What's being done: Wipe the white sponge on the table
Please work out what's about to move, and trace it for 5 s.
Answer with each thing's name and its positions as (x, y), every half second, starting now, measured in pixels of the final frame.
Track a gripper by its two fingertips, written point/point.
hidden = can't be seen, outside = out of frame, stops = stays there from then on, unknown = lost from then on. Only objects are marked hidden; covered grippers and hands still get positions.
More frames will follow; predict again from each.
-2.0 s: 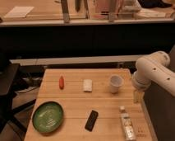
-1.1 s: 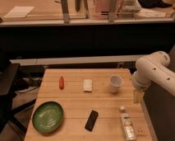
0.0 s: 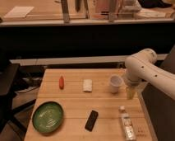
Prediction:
robot's right gripper: (128, 98)/(121, 79) (122, 95)/(115, 77) (116, 93)/(108, 75) (112, 91)/(102, 74) (109, 89)/(98, 74) (106, 88)/(95, 74) (103, 88)/(92, 74) (102, 88)/(90, 76) (101, 89)/(88, 77) (99, 90)/(87, 79) (98, 91)/(86, 80)

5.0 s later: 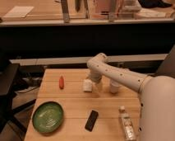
white sponge: (87, 86) (87, 86) (87, 86) (87, 86) (87, 86) (87, 86) (86, 89) (84, 91) (83, 94) (81, 97) (80, 100)
robot's right gripper: (98, 91)/(86, 80) (97, 92)/(84, 82) (96, 93)/(84, 83) (96, 93)/(83, 83) (94, 94)/(82, 84) (90, 92)/(84, 87) (85, 93)/(85, 92) (84, 95)/(83, 95) (83, 98)/(82, 97) (81, 101)/(80, 101) (81, 105)/(80, 104)

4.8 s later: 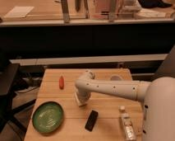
white sponge: (80, 99) (81, 101) (81, 103) (82, 103) (82, 102) (82, 102) (81, 101) (81, 100) stops
robot's right gripper: (81, 103)/(80, 103) (81, 106)/(80, 106) (82, 107)/(81, 107) (82, 108)/(81, 107) (83, 107)/(82, 106) (82, 107)/(81, 106) (82, 106)/(81, 105) (82, 105)/(81, 105) (81, 105)/(80, 105) stops

